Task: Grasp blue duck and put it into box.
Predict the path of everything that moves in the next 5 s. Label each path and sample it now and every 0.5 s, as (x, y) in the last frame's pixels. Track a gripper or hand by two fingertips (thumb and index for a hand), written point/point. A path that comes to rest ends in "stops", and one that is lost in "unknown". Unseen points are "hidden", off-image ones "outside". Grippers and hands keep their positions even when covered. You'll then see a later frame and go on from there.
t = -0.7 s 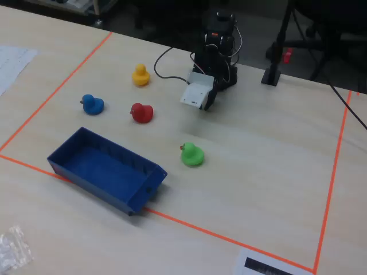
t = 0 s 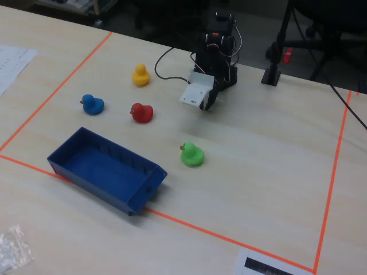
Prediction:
blue rubber duck: (93, 105) (93, 105) (93, 105) (93, 105) (93, 105) (92, 104) (90, 100) (108, 128) (106, 162) (97, 166) (93, 164)
human hand on the left: outside (14, 14)/(8, 9) (41, 18)/(33, 13) outside outside outside outside outside outside outside (58, 14)/(52, 17)
gripper: (204, 110)/(204, 110) (191, 98)/(191, 98) (81, 63)/(88, 72) (80, 79)/(87, 96) (91, 96)/(98, 112) (85, 103)/(90, 119) (75, 97)/(75, 101) (109, 142)/(112, 144) (101, 165)/(109, 173) (159, 116)/(160, 116) (200, 112)/(200, 112)

